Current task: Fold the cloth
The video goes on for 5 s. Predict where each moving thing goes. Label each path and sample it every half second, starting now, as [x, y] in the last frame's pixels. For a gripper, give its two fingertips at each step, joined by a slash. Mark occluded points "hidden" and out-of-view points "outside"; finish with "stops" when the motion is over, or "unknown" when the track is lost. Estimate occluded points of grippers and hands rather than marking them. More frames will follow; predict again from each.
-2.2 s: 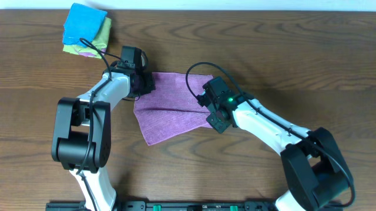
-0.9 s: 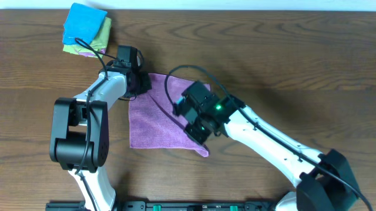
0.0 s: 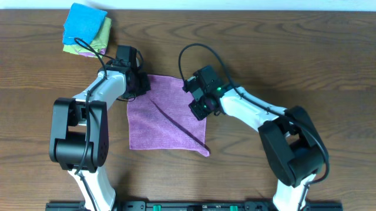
purple cloth: [168, 115] [181, 113] [186, 112] [189, 112] stops
robot's left gripper: [143, 90]/[143, 90] [153, 90]/[153, 90] [160, 87]/[161, 87] [160, 89]/[161, 89] [147, 74]/[170, 68] [144, 100]/[160, 96] [127, 132]/[143, 128] [137, 150]/[148, 143] [138, 149]/[150, 142] [142, 145]/[151, 139] [149, 147]/[157, 142]
robot's right gripper: [196, 108]/[196, 108] [212, 96]/[212, 96] [218, 94]/[218, 94] [223, 96]/[223, 96] [212, 82]/[238, 73] [221, 113]/[235, 104] [236, 136]/[252, 130] [226, 154]/[239, 153] [224, 153]/[236, 153] [220, 148]/[229, 149] [219, 148]/[229, 150]

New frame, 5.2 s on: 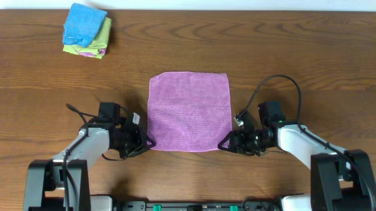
robot's left gripper: [150, 148]/[154, 145] [155, 140]/[155, 140] [158, 131]/[158, 131] stops
robot's right gripper: [220, 147]/[229, 150] [220, 148]/[231, 152] [222, 146]/[231, 151] [225, 143]/[232, 146] [226, 142]/[232, 144] [222, 143]/[227, 144] [226, 145]/[226, 145] [218, 142]/[227, 145] [213, 137]/[221, 140] [210, 137]/[216, 141] [211, 136]/[217, 140]

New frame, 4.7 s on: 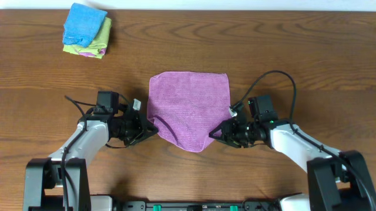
purple cloth: [189, 109] [189, 109] [189, 108] [189, 102] [189, 93] [189, 88] stops
robot's left gripper: [157, 131]/[157, 131] [157, 131]/[157, 131] [157, 131]/[157, 131] [154, 111]/[155, 110] [150, 95]/[151, 94] [152, 67]/[153, 67] [154, 81]/[154, 81] [153, 94]/[153, 94] [143, 93]/[157, 86] [140, 76]/[148, 73] [143, 77]/[153, 74]
robot's right gripper: [210, 136]/[216, 139] [212, 136]/[217, 140] [216, 141]/[216, 141] [216, 116]/[216, 116] [216, 94]/[216, 94] [220, 71]/[220, 71] [220, 82]/[220, 82] [222, 95]/[222, 95] [218, 88]/[224, 92] [225, 72]/[242, 78] [224, 72]/[244, 78]

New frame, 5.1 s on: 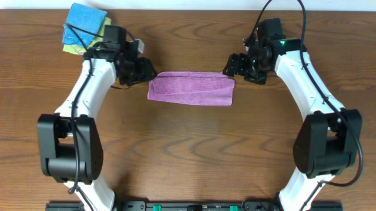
robot's left gripper: [147, 78]/[158, 75] [150, 89]/[161, 86] [151, 90]/[161, 88] [153, 89]/[162, 87] [156, 91]/[163, 89] [155, 89]/[156, 89] [151, 91]/[159, 88] [142, 85]/[155, 82] [158, 88]/[158, 88] [156, 81]/[157, 81] [156, 89]/[156, 89]
robot's right gripper: [224, 72]/[244, 78] [224, 74]/[244, 80] [224, 74]/[244, 79] [223, 72]/[244, 78] [223, 72]/[244, 78] [223, 71]/[244, 77] [229, 73]/[233, 74] [227, 76]/[227, 76] [227, 77]/[227, 77] [227, 78]/[227, 78] [220, 78]/[241, 81]

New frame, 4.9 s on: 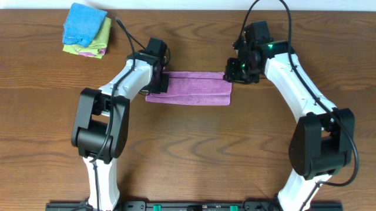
purple cloth: [189, 88] [188, 88] [188, 88] [188, 88] [187, 90] [200, 90] [212, 91] [207, 92] [201, 93] [198, 93] [197, 93]
robot's left gripper: [156, 89]/[157, 89] [155, 90]/[155, 90] [155, 90]/[156, 90] [155, 90]/[156, 90] [156, 91]/[156, 91] [159, 89]/[159, 89] [119, 51]/[120, 51] [111, 59]/[112, 59] [113, 62]/[114, 62] stops
robot's right gripper: [222, 77]/[234, 79] [224, 86]/[244, 92] [217, 89]/[233, 96] [217, 86]/[228, 94] [222, 96]/[222, 96] [223, 97]/[223, 97] [249, 90]/[249, 90] [228, 80]/[228, 80] [204, 87]/[204, 87] [193, 90]/[193, 90] [186, 97]/[186, 97]

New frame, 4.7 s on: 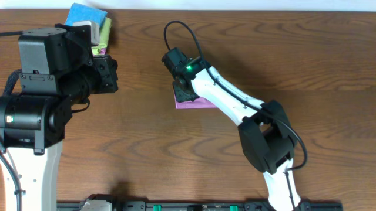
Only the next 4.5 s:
robot's left gripper: [114, 64]/[115, 64] [114, 65]/[115, 64] [113, 64]/[115, 64] [99, 66]/[109, 64] [125, 88]/[145, 81] [144, 95]/[161, 86] [150, 94]/[167, 86] [154, 94]/[170, 86] [163, 96]/[180, 88] [167, 100]/[182, 91]
robot's right gripper: [190, 94]/[190, 94] [179, 99]/[189, 97] [162, 103]/[172, 101] [186, 85]/[188, 85] [202, 90]/[202, 90] [190, 95]/[190, 95] [184, 98]/[184, 98] [200, 90]/[200, 90] [206, 95]/[206, 95] [202, 97]/[202, 97]

